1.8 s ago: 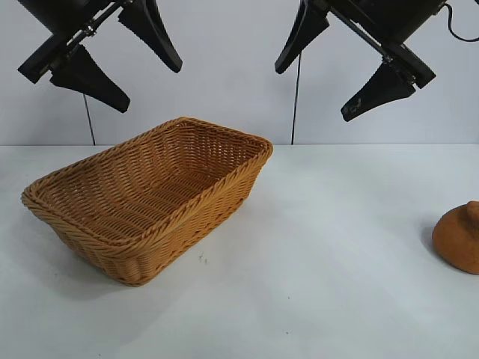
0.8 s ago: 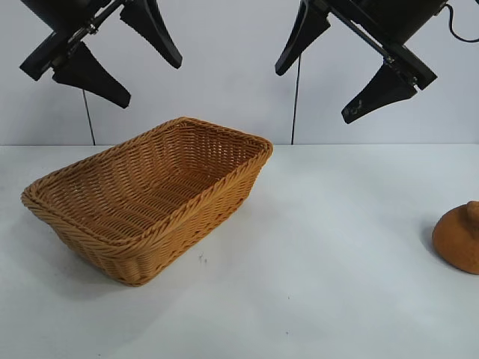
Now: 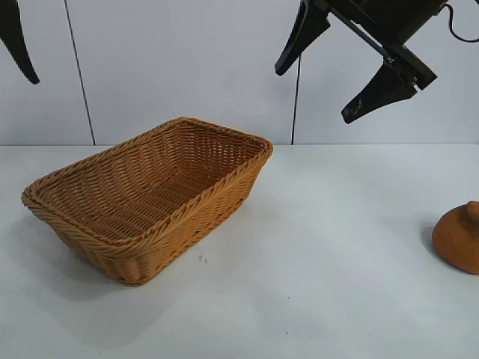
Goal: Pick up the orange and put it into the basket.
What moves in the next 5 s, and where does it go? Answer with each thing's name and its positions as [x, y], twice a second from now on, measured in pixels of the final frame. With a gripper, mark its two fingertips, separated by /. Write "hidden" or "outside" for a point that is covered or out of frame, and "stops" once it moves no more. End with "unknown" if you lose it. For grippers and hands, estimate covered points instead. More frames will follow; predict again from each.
woven wicker basket: [147, 199] [147, 199] [147, 199] [158, 197] [187, 162] [223, 173] [233, 205] [232, 216] stops
left gripper: [0, 123]/[37, 82] [14, 200]/[79, 153] [43, 255]/[98, 212] [71, 254]/[93, 224] [77, 183]/[94, 173] [97, 174]/[122, 174] [109, 204]/[134, 208] [94, 226]/[155, 210] [62, 144]/[137, 135] [30, 107]/[82, 101] [0, 96]/[21, 87]

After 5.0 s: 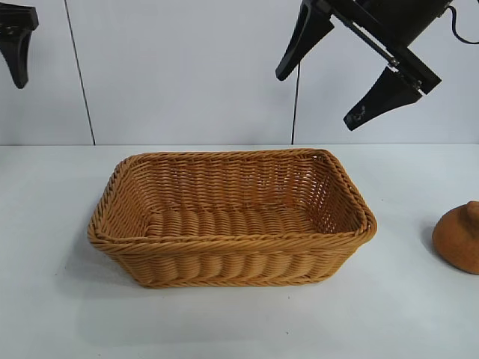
orange with knobbed top: [464, 238] [464, 238] [464, 238] [464, 238] [464, 238] [464, 238] [464, 238] [465, 238] [470, 227] [462, 149] [427, 100]
right gripper: [279, 79]/[348, 127] [279, 76]/[348, 124] [279, 69]/[348, 116] [279, 62]/[347, 109] [361, 61]/[436, 80] [423, 105]/[477, 112] [440, 164]/[478, 170] [435, 225]/[478, 227] [463, 227]/[478, 224] [455, 144]/[478, 141] [414, 92]/[456, 88]

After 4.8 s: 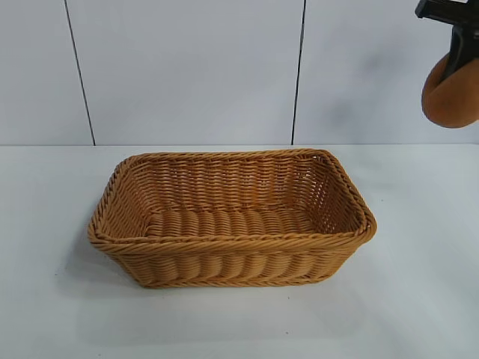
orange with knobbed top: [454, 90] [375, 125] [288, 166] [224, 199] [216, 208] [208, 216] stops
right gripper: [442, 82]/[478, 79] [362, 117]/[401, 112] [276, 160]/[310, 153] [207, 196]/[248, 187] [201, 154]/[260, 148] [204, 97]/[275, 96] [302, 95]/[372, 96] [383, 105]/[458, 111] [442, 132]/[478, 138] outside outside

